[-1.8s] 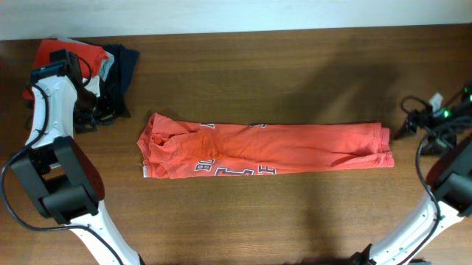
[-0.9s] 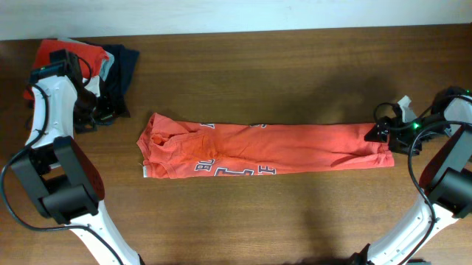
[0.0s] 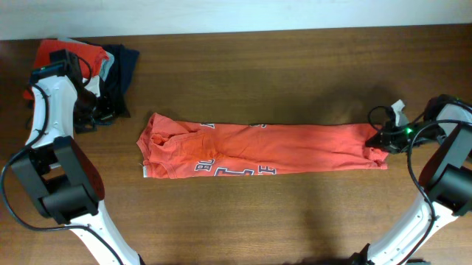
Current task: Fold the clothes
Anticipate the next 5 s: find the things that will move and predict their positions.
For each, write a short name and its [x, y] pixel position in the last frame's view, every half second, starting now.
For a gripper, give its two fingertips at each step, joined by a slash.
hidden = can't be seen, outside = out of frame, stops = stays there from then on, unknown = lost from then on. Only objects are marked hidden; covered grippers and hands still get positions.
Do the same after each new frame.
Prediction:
red printed t-shirt: [260, 149] [280, 146] [296, 143] [279, 144] [266, 145] [259, 146] stops
robot's right gripper: [367, 144]/[367, 144] [394, 130]/[395, 131] [409, 119]/[410, 119] [360, 112]/[360, 112] [318, 116]/[318, 116] [291, 124]/[292, 123] [276, 136]/[277, 136] [262, 139]/[280, 131] [267, 129]/[282, 126] [264, 129]/[275, 126] [275, 127]/[279, 126]

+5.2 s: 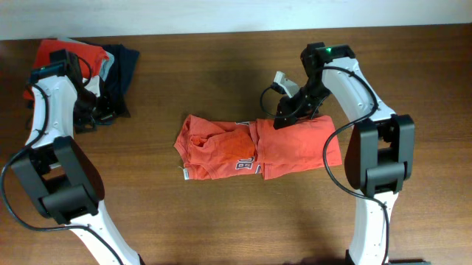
robot's right gripper: [275, 128]/[280, 126] [285, 134]/[290, 133] [284, 134]/[289, 132] [309, 121]/[313, 120] [307, 127]/[311, 127] [297, 113]/[302, 110] [264, 139]/[290, 121] [261, 157]/[288, 134] [262, 167]/[277, 150] [255, 161]/[268, 147] [255, 163]/[268, 149]

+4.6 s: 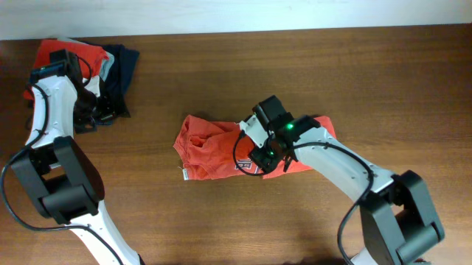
red printed t-shirt: [257, 147] [257, 147] [257, 147] [257, 147] [257, 147] [257, 147] [257, 147] [257, 147] [257, 147] [257, 147] [273, 144]
robot's right gripper: [255, 163]/[268, 148] [255, 163]/[268, 150] [256, 162]/[266, 151] [258, 159]/[263, 154] [262, 148]/[262, 148] [264, 159]/[265, 159] [254, 173]/[266, 159] [280, 133]/[303, 120] [339, 133]/[358, 134] [320, 141]/[333, 142] [323, 144]/[323, 144]

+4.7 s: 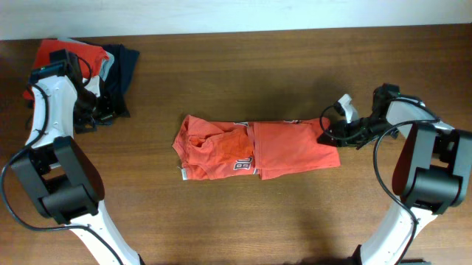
red printed t-shirt: [257, 147] [284, 143] [311, 138] [310, 137] [290, 138] [271, 139] [263, 140] [263, 140] [266, 138] [288, 135] [310, 134]
robot's left gripper: [97, 127]/[129, 114] [97, 127]/[129, 114] [98, 127]/[129, 114] [97, 127]/[128, 114] [97, 127]/[129, 114] [97, 127]/[129, 114] [92, 124]/[124, 112] [97, 113]/[125, 102] [185, 91]/[185, 91] [277, 101]/[277, 101] [300, 105]/[300, 105]
robot's right gripper: [318, 141]/[325, 141] [337, 141]/[337, 141] [384, 125]/[384, 125] [369, 106]/[370, 106] [322, 106]/[322, 106] [293, 107]/[294, 107] [292, 107]/[293, 107] [293, 107]/[293, 107] [306, 104]/[306, 104] [344, 102]/[344, 102] [369, 104]/[369, 104]

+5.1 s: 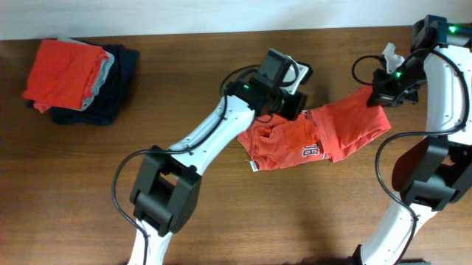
red printed t-shirt: [314, 134] [313, 134] [313, 135] [310, 135] [307, 136] [306, 136] [301, 137] [295, 137] [291, 138] [287, 138] [273, 141]
robot's left gripper: [303, 108]/[303, 108] [318, 126]/[318, 126] [323, 138]/[323, 138] [329, 137]/[329, 137] [319, 122]/[319, 122] [318, 127]/[318, 127] [319, 128]/[319, 128] [309, 118]/[309, 118] [285, 98]/[285, 98] [252, 109]/[252, 109] [247, 108]/[247, 108]
robot's right gripper: [369, 104]/[369, 104] [367, 103]/[368, 103] [364, 102]/[364, 102] [351, 101]/[352, 101] [344, 102]/[345, 102] [337, 104]/[337, 104] [323, 106]/[324, 106] [314, 108]/[315, 108] [314, 109]/[315, 109] [299, 110]/[300, 110] [272, 119]/[272, 119]

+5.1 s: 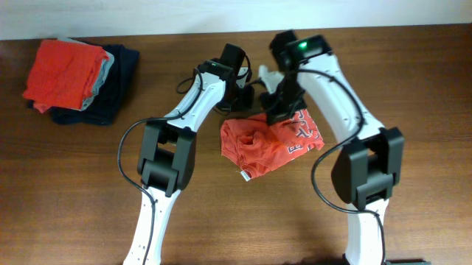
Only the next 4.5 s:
red printed t-shirt: [271, 141] [267, 141] [264, 143] [262, 142] stops
robot's left gripper: [245, 107]/[245, 107] [237, 104]/[237, 104] [236, 103]/[236, 103] [236, 103]/[236, 103] [235, 103]/[235, 103] [231, 100]/[231, 100] [229, 76]/[229, 76] [252, 98]/[252, 98] [249, 130]/[249, 130] [237, 132]/[237, 132]
robot's right gripper: [267, 125]/[267, 125] [248, 136]/[251, 134] [247, 147]/[250, 146] [241, 146]/[243, 145] [232, 146]/[243, 143] [220, 138]/[235, 134] [293, 97]/[317, 98] [346, 96]/[374, 101] stops

